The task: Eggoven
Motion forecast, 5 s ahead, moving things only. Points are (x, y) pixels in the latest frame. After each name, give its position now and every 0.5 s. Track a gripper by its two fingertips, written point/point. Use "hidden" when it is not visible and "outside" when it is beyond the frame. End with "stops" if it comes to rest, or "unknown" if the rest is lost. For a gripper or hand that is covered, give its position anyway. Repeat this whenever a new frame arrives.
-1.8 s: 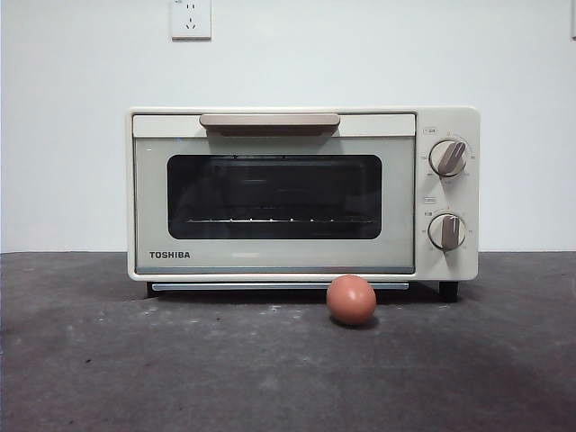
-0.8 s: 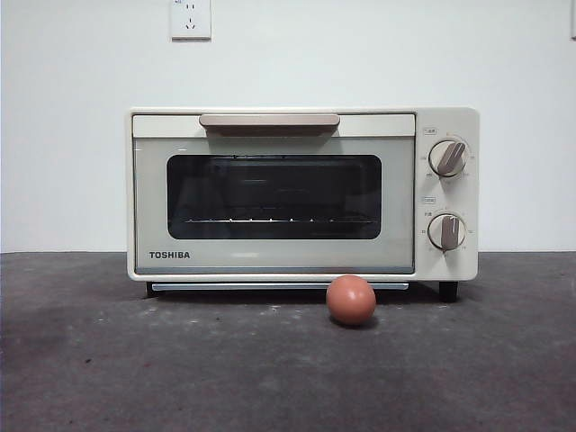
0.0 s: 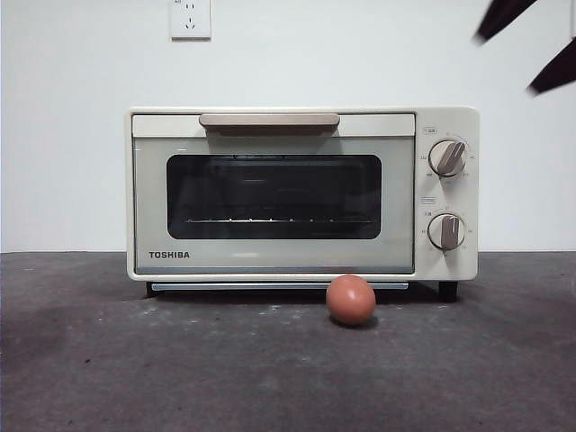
brown egg: (351, 300) (351, 300) (351, 300) (351, 300) (357, 300) (353, 278) (383, 116) hidden hidden hidden hidden
left gripper: outside outside outside outside outside outside (116, 37)/(121, 29) (194, 68)/(198, 61) (239, 109)/(243, 103) (264, 118)/(269, 113) (286, 137)/(291, 131)
right gripper: (478, 40)/(531, 90) (343, 173)/(404, 191) (309, 263)/(374, 268) (315, 293)/(375, 294) (326, 304)/(380, 302) (322, 281)/(375, 280) (344, 114)/(412, 127) outside outside outside outside

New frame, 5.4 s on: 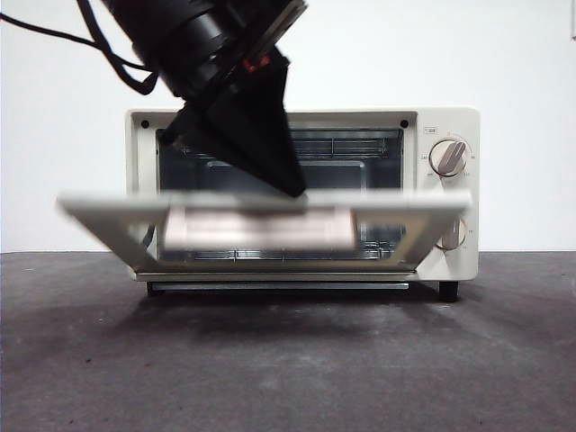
brown egg: hidden (381, 66) (351, 159) (345, 196) (347, 212) stops
oven door with glass window: (269, 229) (265, 304) stops
left gripper: (298, 196)/(304, 189) outside outside outside outside outside outside outside outside outside (71, 154)/(76, 146)
right gripper: outside (346, 63)/(409, 79) (322, 158)/(374, 167) (318, 196)/(367, 202) (321, 213)/(370, 217) (318, 217)/(369, 220) (313, 219)/(373, 219) (316, 203)/(373, 207) (330, 131)/(387, 145) (351, 35)/(409, 60) outside

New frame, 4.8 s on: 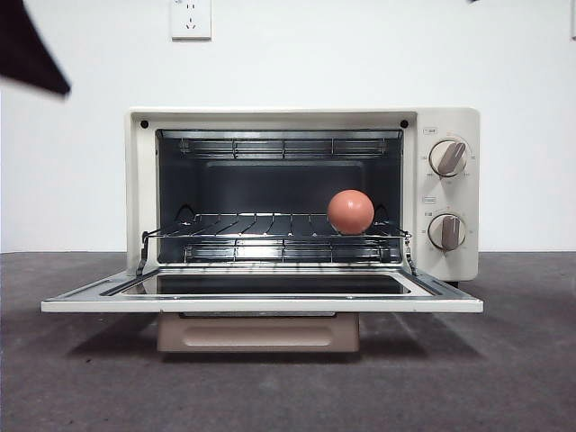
brown egg: (350, 212) (350, 212) (350, 211) (346, 196) (341, 203) stops
oven door with glass window: (265, 302) (265, 302) (265, 299) (271, 221) (275, 193) stops
left gripper: (65, 96)/(70, 88) (81, 253)/(86, 245) (104, 325)/(109, 317) (136, 251)/(139, 243) (151, 179)/(153, 172) (137, 126)/(140, 119) (60, 91)/(66, 82) (1, 45)/(7, 36) (1, 38)/(6, 29) (1, 34)/(6, 25) outside

